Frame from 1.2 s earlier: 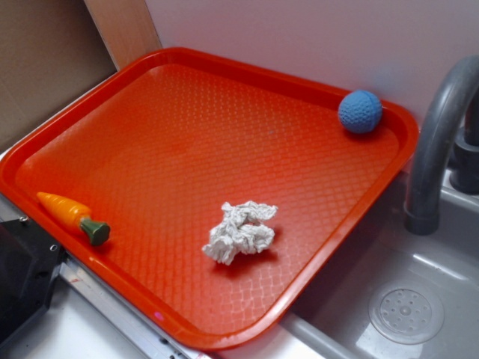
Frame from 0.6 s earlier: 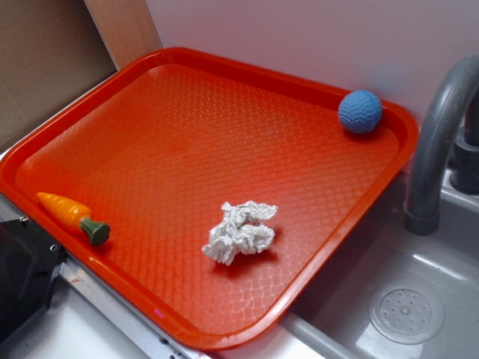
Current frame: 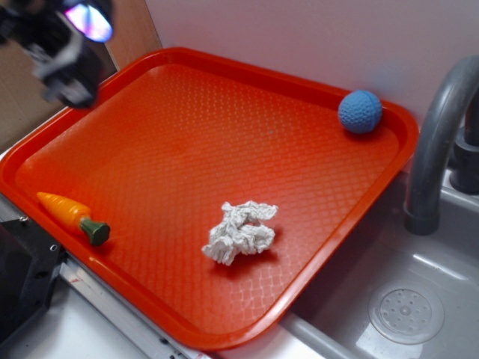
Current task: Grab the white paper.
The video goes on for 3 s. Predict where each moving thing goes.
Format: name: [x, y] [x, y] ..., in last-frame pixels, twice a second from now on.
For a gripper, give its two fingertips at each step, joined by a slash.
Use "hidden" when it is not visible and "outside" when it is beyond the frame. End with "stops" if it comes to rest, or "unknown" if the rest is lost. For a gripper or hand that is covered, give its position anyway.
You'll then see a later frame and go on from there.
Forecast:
crumpled white paper: [239, 231] [239, 231] [239, 231] [242, 234] [244, 237] [239, 229] [195, 156]
robot's right gripper: [126, 38]/[115, 90] [214, 136]/[200, 194] [247, 197]/[230, 254] [259, 218]/[240, 274] [262, 230]/[245, 276] [260, 243]/[247, 288] [220, 160]/[219, 202]

